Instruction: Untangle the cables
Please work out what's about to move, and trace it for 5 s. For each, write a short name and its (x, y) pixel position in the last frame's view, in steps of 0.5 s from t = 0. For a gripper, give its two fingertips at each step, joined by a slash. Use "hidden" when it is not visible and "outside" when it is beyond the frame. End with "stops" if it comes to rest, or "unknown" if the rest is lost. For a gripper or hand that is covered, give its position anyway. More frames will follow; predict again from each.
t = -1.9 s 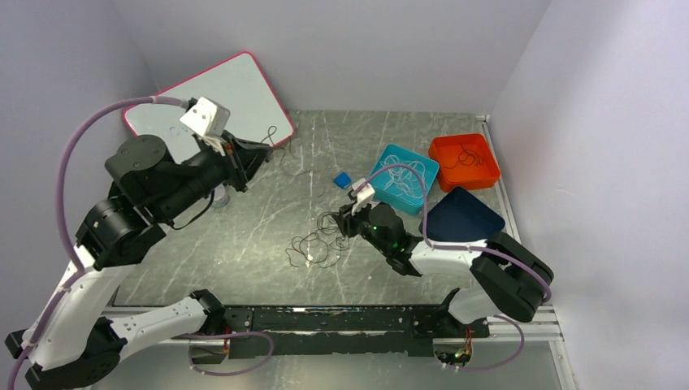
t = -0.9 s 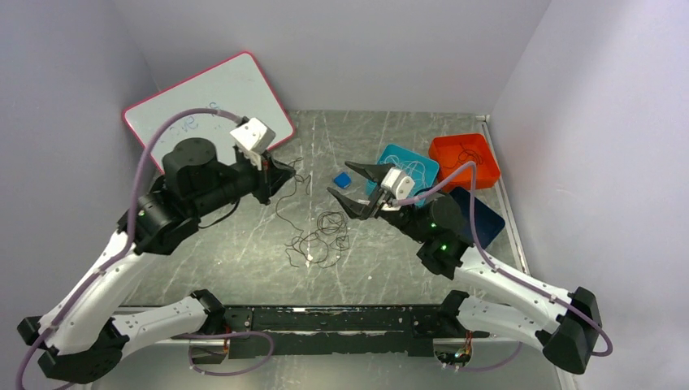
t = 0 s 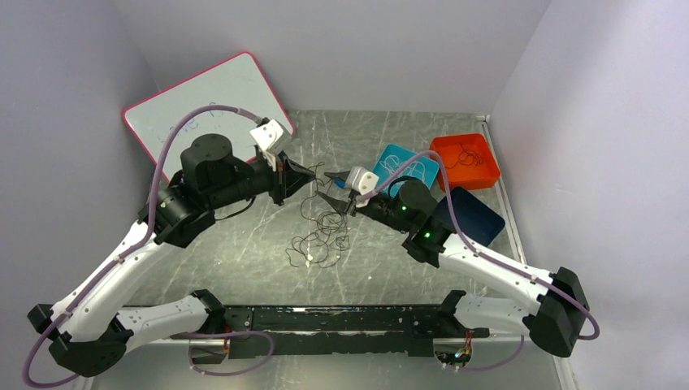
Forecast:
thin brown cable: (312, 198) (321, 190) hidden hidden hidden hidden hidden hidden hidden hidden (458, 159)
robot's left gripper: (315, 175)/(315, 175) (310, 179)/(311, 180) (303, 181)/(315, 193) (302, 193)/(316, 203) (302, 197)/(316, 206) (300, 195)/(314, 205) (300, 195)/(314, 204) (299, 195)/(313, 205) (299, 195)/(313, 205) (299, 195)/(313, 205) (302, 201)/(316, 210)
robot's right gripper: (315, 190)/(323, 174) (320, 177)/(320, 177) (359, 149)/(359, 149) (451, 129)/(451, 129) (481, 127)/(481, 127) (484, 129)/(484, 129) (475, 137)/(475, 137) (464, 156)/(464, 156) (463, 166)/(466, 165) (461, 154)/(476, 149) (447, 124)/(468, 125)

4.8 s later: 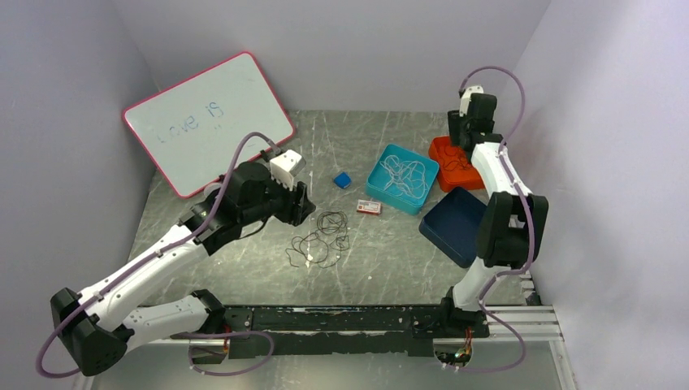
thin brown cable: (318, 237) (318, 237) (318, 237) (318, 237) (318, 237) (318, 235) (315, 221) (308, 198) (300, 187) (304, 175) (304, 164)
robot's left gripper: (300, 197)/(315, 207) (294, 215)/(310, 221) (279, 246)/(296, 246) (287, 247)/(303, 242) (292, 250)/(306, 245) (293, 243)/(294, 243) (293, 209)/(293, 209) (287, 169)/(288, 169) (287, 154)/(287, 154) (292, 135)/(293, 136) (290, 130)/(291, 130)
robot's right gripper: (458, 137)/(478, 134) (423, 122)/(440, 126) (363, 185)/(381, 185) (357, 196)/(375, 196) (359, 194)/(378, 194) (360, 193)/(379, 193) (361, 191)/(379, 189) (344, 190)/(359, 176) (314, 203)/(323, 181) (300, 200)/(307, 180) (300, 182)/(301, 180)

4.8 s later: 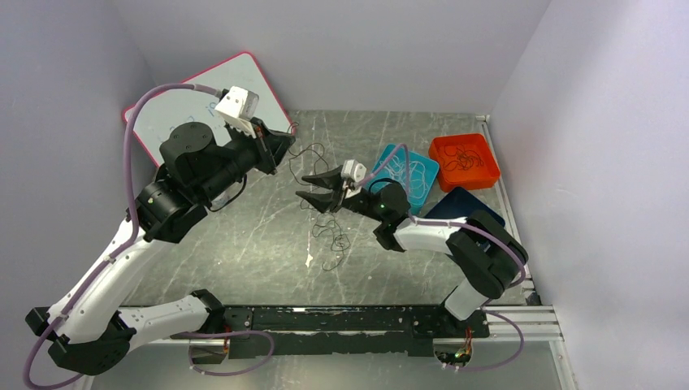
thin brown cable: (308, 168) (300, 159) (282, 152) (322, 161) (362, 141) (395, 131) (427, 126) (458, 125) (477, 133) (465, 149) (460, 158)
robot's left gripper: (293, 136)/(294, 136) (273, 110)/(273, 111) (210, 89)/(211, 90) (236, 130)/(250, 132) (276, 162)/(299, 167) (285, 171)/(307, 176) (287, 174)/(308, 179) (289, 177)/(310, 183) stops
robot's right gripper: (296, 190)/(301, 178) (312, 182)/(312, 182) (328, 182)/(328, 182) (339, 145)/(339, 145) (364, 118)/(364, 118) (396, 108)/(396, 108) (436, 101)/(436, 101) (468, 98)/(468, 98) (491, 99)/(491, 99) (480, 112)/(480, 112) (465, 138)/(465, 138)

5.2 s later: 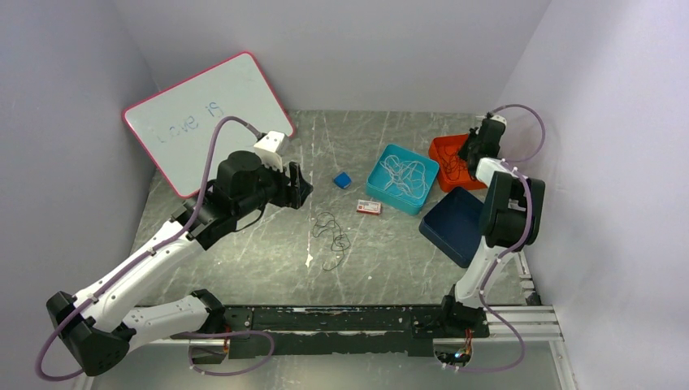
thin brown cable: (458, 163) (458, 163) (458, 164) (448, 155) (443, 151) (442, 151) (440, 151) (437, 153) (439, 154) (450, 158) (455, 164)
robot's right gripper: (463, 150)/(463, 150) (463, 151)/(474, 156) (474, 134)/(490, 140) (466, 133)/(481, 140) (436, 124)/(450, 128) (414, 125)/(429, 128) (411, 130)/(426, 134) (414, 138)/(422, 139) (421, 137)/(421, 137) (458, 128)/(458, 128) (447, 160)/(447, 160)

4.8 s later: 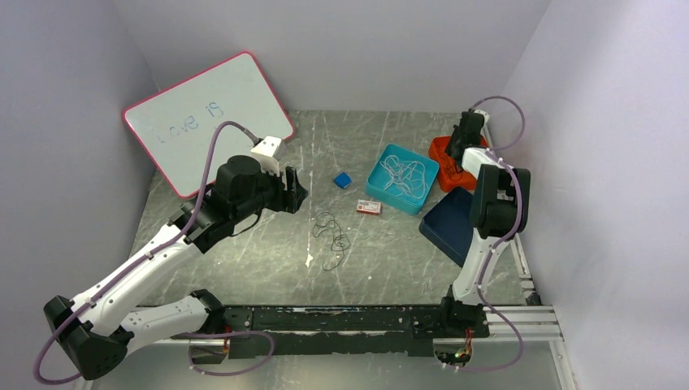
thin black cable: (333, 240) (333, 240) (333, 240) (333, 240) (333, 240) (333, 240) (333, 240) (334, 237) (341, 220) (336, 212) (355, 181)
robot's left gripper: (285, 185)/(306, 191) (285, 185)/(306, 191) (285, 185)/(306, 191) (287, 188)/(308, 195) (294, 201)/(314, 207) (300, 209)/(319, 213) (301, 209)/(320, 213) (301, 209)/(319, 213) (300, 210)/(318, 214) (298, 210)/(317, 214) (290, 202)/(309, 207)
robot's right gripper: (453, 150)/(453, 150) (445, 156)/(451, 158) (452, 132)/(467, 138) (451, 128)/(466, 135) (391, 151)/(408, 152) (356, 213)/(369, 209) (344, 242)/(355, 237) (345, 240)/(347, 240) (351, 223)/(351, 223) (341, 209)/(341, 209) (363, 179)/(363, 179)

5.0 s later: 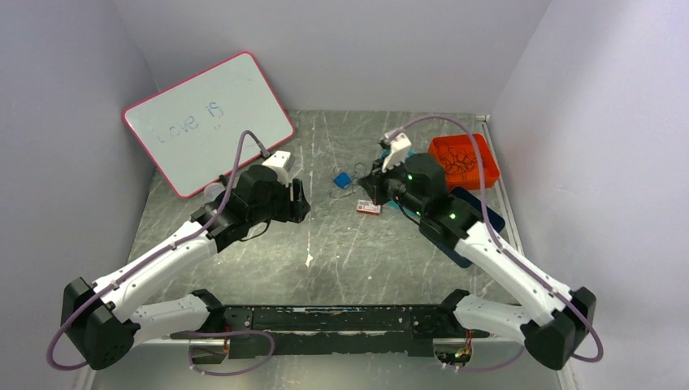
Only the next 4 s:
thin black cable: (355, 181) hidden hidden hidden hidden (452, 228) hidden hidden hidden
robot's left gripper: (290, 202)/(309, 206) (291, 204)/(310, 209) (289, 208)/(308, 214) (289, 207)/(307, 213) (288, 208)/(307, 214) (287, 208)/(312, 213) (258, 195)/(288, 196) (231, 211)/(262, 208) (222, 218)/(252, 211)
robot's right gripper: (360, 179)/(360, 179) (432, 174)/(432, 174) (469, 196)/(469, 196) (463, 202)/(467, 206) (462, 198)/(473, 209) (432, 164)/(456, 173) (372, 182)/(403, 175) (380, 196)/(411, 192) (385, 193)/(416, 194)

